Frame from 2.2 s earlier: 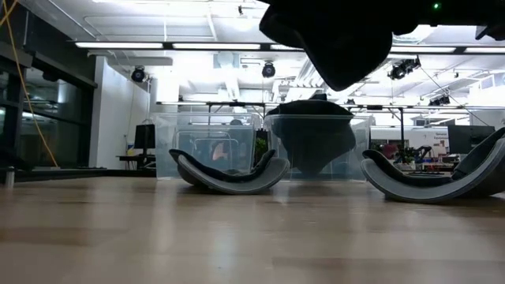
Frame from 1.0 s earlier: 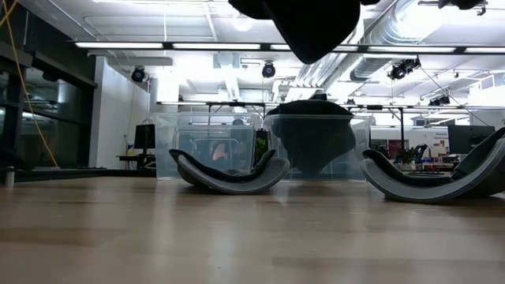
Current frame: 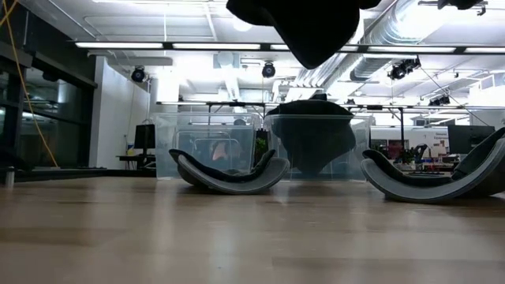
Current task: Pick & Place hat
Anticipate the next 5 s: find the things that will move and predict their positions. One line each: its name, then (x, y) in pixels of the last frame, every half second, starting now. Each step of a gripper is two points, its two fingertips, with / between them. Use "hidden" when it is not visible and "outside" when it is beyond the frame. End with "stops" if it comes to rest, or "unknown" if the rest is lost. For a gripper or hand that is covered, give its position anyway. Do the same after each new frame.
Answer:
black cap: (300, 16) (286, 22) (273, 29) (259, 36) (257, 54) (269, 68) (276, 74) (285, 80) (290, 74) (288, 58) (285, 49)
robot's left gripper: outside (280, 2)/(280, 2) (269, 10)/(269, 10) outside (263, 36)/(263, 36) (275, 52)/(275, 52) (276, 54)/(276, 54) (282, 68)/(282, 68) (298, 70)/(298, 70) (308, 48)/(308, 48) (288, 26)/(288, 26)
robot's right gripper: outside (318, 10)/(325, 6) (328, 37)/(338, 32) (323, 53)/(329, 51) (329, 70)/(334, 68) (330, 74)/(335, 72) (332, 78)/(336, 76) (336, 70)/(341, 69) (338, 44)/(344, 43) (338, 39)/(344, 38) (343, 50)/(349, 48)

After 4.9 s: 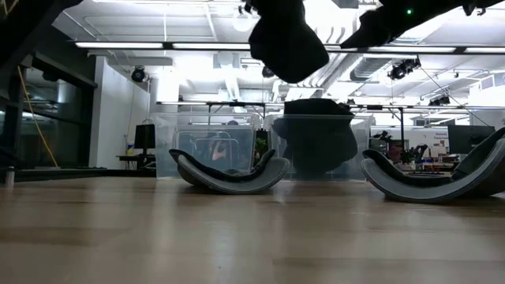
black cap: (287, 46) (277, 62) (286, 68) (289, 69) (288, 71) (288, 73) (287, 74) (286, 74) (291, 73) stops
robot's left gripper: (291, 21)/(291, 21) (278, 40)/(278, 40) (291, 47)/(291, 47) (291, 51)/(291, 51) (291, 52)/(291, 52) (295, 50)/(295, 50) (294, 56)/(294, 56) (290, 59)/(290, 59) (294, 56)/(294, 56) stops
robot's right gripper: (340, 46)/(346, 44) (350, 52)/(358, 49) (322, 11)/(327, 9) (296, 21)/(302, 18) (289, 22)/(300, 18) (287, 32)/(297, 29) (291, 50)/(301, 46) (300, 34)/(309, 33) (289, 29)/(297, 28) (296, 39)/(308, 33) (293, 30)/(301, 26)

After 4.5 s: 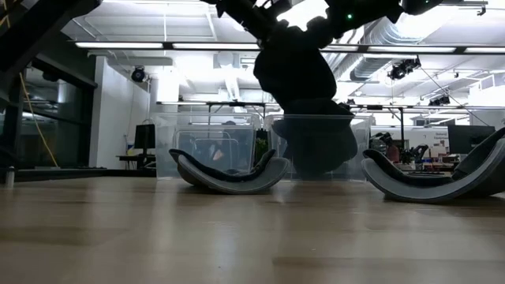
black cap: (294, 71) (293, 72) (292, 73) (291, 74) (292, 74) (293, 74) (294, 74) (297, 74) (300, 75) (304, 85) (306, 88)
robot's left gripper: (297, 56)/(297, 56) (297, 57)/(297, 57) (296, 59)/(296, 59) (297, 59)/(297, 59) (299, 57)/(299, 57) (299, 57)/(299, 57) (296, 59)/(297, 59) (289, 57)/(292, 61) (274, 40)/(278, 48) (259, 56)/(265, 61) (264, 56)/(270, 60)
robot's right gripper: (296, 39)/(308, 33) (293, 30)/(301, 26) (286, 46)/(292, 41) (296, 46)/(302, 40) (293, 47)/(297, 42) (295, 47)/(296, 47) (298, 48)/(298, 48) (301, 47)/(301, 47) (303, 44)/(303, 44) (312, 55)/(313, 55) (305, 70)/(305, 70)

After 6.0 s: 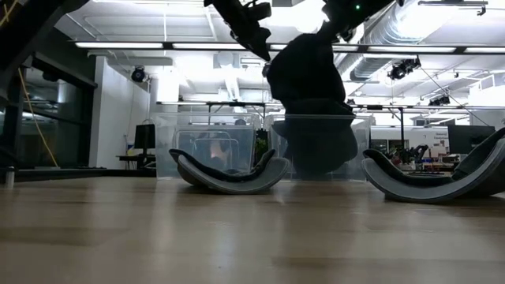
black cap: (306, 75) (309, 88) (313, 99) (317, 113) (320, 123) stops
dark cap: (317, 137) (319, 143) (320, 145) stops
robot's right gripper: (307, 47)/(307, 48) (308, 62)/(309, 62) (318, 75)/(318, 75) (314, 98)/(314, 98) (322, 113)/(322, 113) (323, 122)/(323, 122) (325, 127)/(325, 127) (325, 128)/(325, 128) (324, 122)/(325, 121) (323, 123)/(325, 120) (326, 110)/(329, 107)

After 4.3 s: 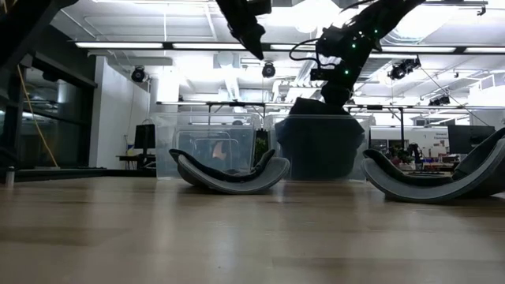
robot's left gripper: (258, 54)/(262, 59) (255, 54)/(259, 60) (255, 54)/(260, 60) (256, 60)/(260, 63) (278, 50)/(280, 41) (296, 63)/(297, 50) (321, 92)/(327, 77) (324, 94)/(331, 79) stops
robot's right gripper: (322, 122)/(324, 120) (325, 121)/(328, 117) (330, 98)/(333, 95) (340, 75)/(342, 75) (377, 57)/(369, 67) (472, 82)/(449, 93) outside/(495, 127) outside/(491, 134) outside/(502, 151) outside outside

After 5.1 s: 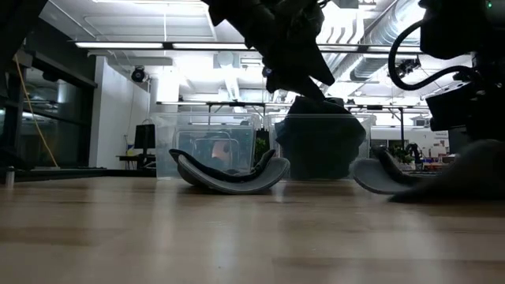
grey cap: (448, 175) (426, 151) (396, 73) (365, 66) (331, 75) (319, 68) (317, 69) (316, 71) (314, 73) (316, 76) (316, 77)
robot's left gripper: (321, 96)/(329, 81) (302, 96)/(310, 84) (291, 70)/(299, 55) (287, 67)/(296, 53) (281, 48)/(290, 33) (278, 38)/(285, 19) (280, 35)/(286, 15) (272, 49)/(280, 32) (275, 55)/(284, 38) (278, 71)/(288, 56) (281, 65)/(281, 64)
robot's right gripper: outside (486, 163)/(486, 163) (435, 81)/(434, 81) (402, 65)/(402, 65) (369, 63)/(369, 63) (351, 42)/(351, 42) (349, 43)/(349, 43) (350, 46)/(350, 46) (346, 46)/(346, 46) stops

